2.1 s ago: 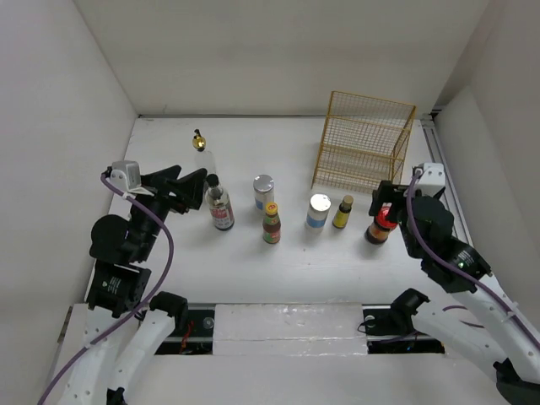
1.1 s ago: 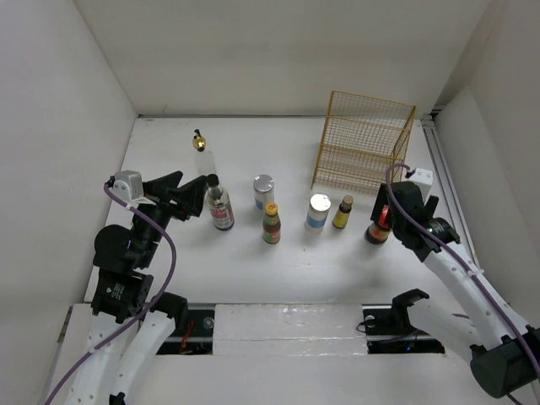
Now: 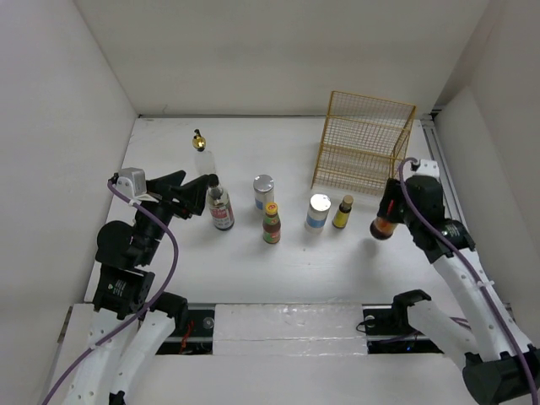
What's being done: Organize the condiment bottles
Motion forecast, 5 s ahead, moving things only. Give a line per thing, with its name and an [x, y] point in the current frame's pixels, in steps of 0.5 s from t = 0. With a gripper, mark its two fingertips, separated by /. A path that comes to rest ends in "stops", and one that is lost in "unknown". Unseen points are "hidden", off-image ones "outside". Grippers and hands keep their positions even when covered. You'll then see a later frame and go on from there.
red-lidded sauce jar: [387, 219] [361, 140] [345, 119] [341, 128] [339, 147] stops
silver-lidded shaker with blue label: [317, 213] [317, 213] [317, 213] [317, 213] [317, 213] [317, 213] [317, 213] [317, 213] [318, 208] [357, 157] [378, 132]
robot's left gripper: [185, 171]/[206, 174] [187, 170]/[208, 174] [188, 170]/[208, 174] [188, 170]/[208, 174] [188, 170]/[209, 174] [189, 170]/[210, 174] [188, 170]/[209, 173] [187, 169]/[206, 171] [183, 169]/[210, 172] [178, 171]/[209, 172] [169, 171]/[201, 172]
robot's right gripper: [382, 202]/[405, 206] [351, 112]/[374, 113] [336, 99]/[357, 97] [335, 111]/[356, 109] [330, 132]/[350, 130] [328, 127]/[353, 125] [303, 165]/[325, 156] [308, 210]/[332, 196] [310, 206]/[325, 198] [354, 127]/[376, 124] [378, 120]/[398, 120]

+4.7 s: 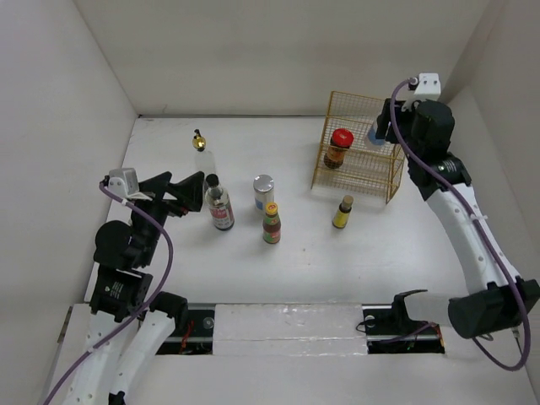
silver-lidded shaker with blue label: [379, 132] [377, 132] [367, 143] [359, 151] stops
silver-lidded white shaker: [264, 193] [264, 193] [264, 193] [264, 193] [264, 193] [264, 193] [264, 193] [273, 179] [329, 122] [379, 138] [396, 137]
robot's right gripper: [378, 116]/[400, 116] [378, 117]/[398, 117] [365, 124]/[383, 123] [351, 138]/[375, 137] [322, 127]/[326, 125] [262, 182]/[281, 163] [255, 191]/[272, 175] [255, 189]/[267, 178] [346, 107]/[369, 102] [395, 120]/[417, 122] [394, 117]/[414, 119]

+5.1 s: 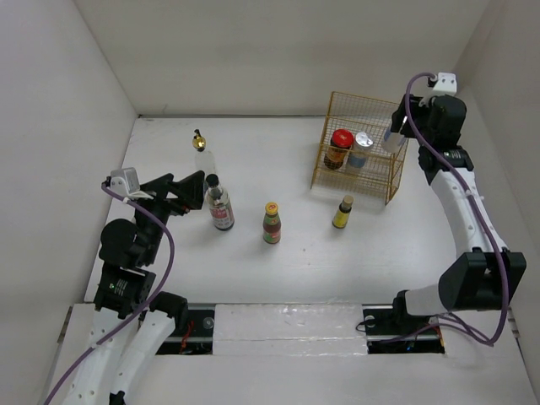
silver-lidded white shaker: [397, 134] [389, 144] [380, 156] hidden [380, 154] [380, 154] [380, 154] hidden [380, 154] stops
black-capped clear bottle with red label: [219, 205] [219, 205] [219, 205] [219, 205] [219, 205] [219, 205] [220, 203] [273, 126] [345, 91] [358, 85] [361, 82]
robot's left gripper: [171, 173]/[201, 170] [172, 173]/[202, 170] [172, 173]/[202, 170] [157, 176]/[186, 168] [146, 179]/[173, 167] [146, 180]/[174, 168] [148, 181]/[176, 170] stops
robot's right gripper: [395, 113]/[415, 115] [385, 126]/[404, 128] [375, 138]/[397, 141] [318, 118]/[318, 118] [220, 204]/[225, 178] [205, 197]/[209, 179] [204, 188]/[207, 179] [268, 105]/[275, 96] [343, 50]/[352, 46] [359, 41]/[369, 38] [361, 45]/[370, 43]

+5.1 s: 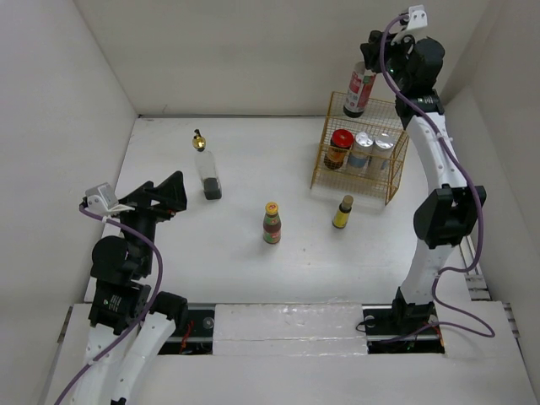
black-capped clear bottle with red label: [362, 81] [352, 99] [346, 117] stops
yellow-capped red sauce bottle: [272, 224] [272, 224] [272, 224] [272, 224] [272, 224] [272, 224] [273, 221] [292, 198] [388, 110] [401, 100] [402, 102]
robot's right gripper: [362, 44]/[371, 42] [352, 69]/[361, 67] [348, 95]/[357, 94] [351, 81]/[374, 77] [291, 166]/[301, 152] [273, 219]/[280, 194] [261, 217]/[265, 205] [270, 181]/[275, 172] [389, 64]/[401, 61] [407, 68]/[418, 68] [405, 69]/[416, 68]

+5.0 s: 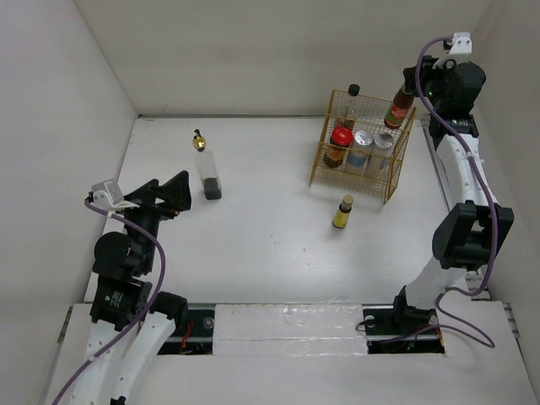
yellow-capped red sauce bottle: [402, 102] [399, 107] [383, 132] [381, 132] [380, 132] [380, 132] [380, 132] [380, 132] hidden hidden hidden
glass bottle with gold pourer: [207, 169] [207, 169] [207, 169] [207, 169] [207, 169] [207, 169] [207, 169] [222, 161] [257, 142] [293, 124] [335, 122]
robot's right gripper: [406, 69]/[417, 68] [405, 73]/[415, 73] [389, 114]/[398, 114] [385, 112]/[400, 113] [383, 102]/[404, 102] [290, 105]/[293, 102] [200, 172]/[207, 150] [191, 158]/[201, 137] [193, 149]/[198, 141] [278, 85]/[286, 76] [326, 93]/[335, 87]

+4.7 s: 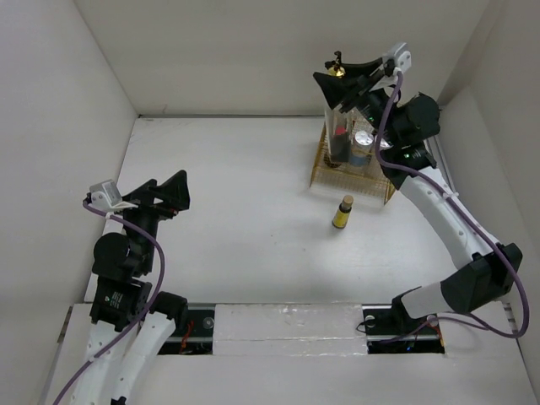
glass bottle with gold pourer: [338, 116] [333, 127] [342, 133] [345, 137] [341, 146] [339, 150] stops
small yellow-labelled bottle: [343, 213] [343, 213] [343, 213] [343, 213] [343, 213] [343, 213] [343, 213] [344, 210] [352, 200] [368, 176] [376, 163]
robot's left gripper: [153, 178]/[182, 170] [154, 178]/[183, 170] [155, 178]/[183, 170] [155, 178]/[183, 170] [155, 178]/[183, 170] [155, 178]/[183, 170] [156, 178]/[185, 171] [160, 178]/[189, 172] [161, 177]/[190, 171] [168, 175]/[197, 171] [194, 174]/[223, 172]
robot's right gripper: [314, 71]/[324, 63] [329, 97]/[338, 92] [337, 99]/[346, 94] [341, 99]/[349, 95] [334, 113]/[341, 109] [328, 120]/[346, 110] [353, 122]/[370, 118] [339, 192]/[366, 189] [339, 202]/[349, 201] [370, 166]/[382, 167] [376, 152]/[387, 154]

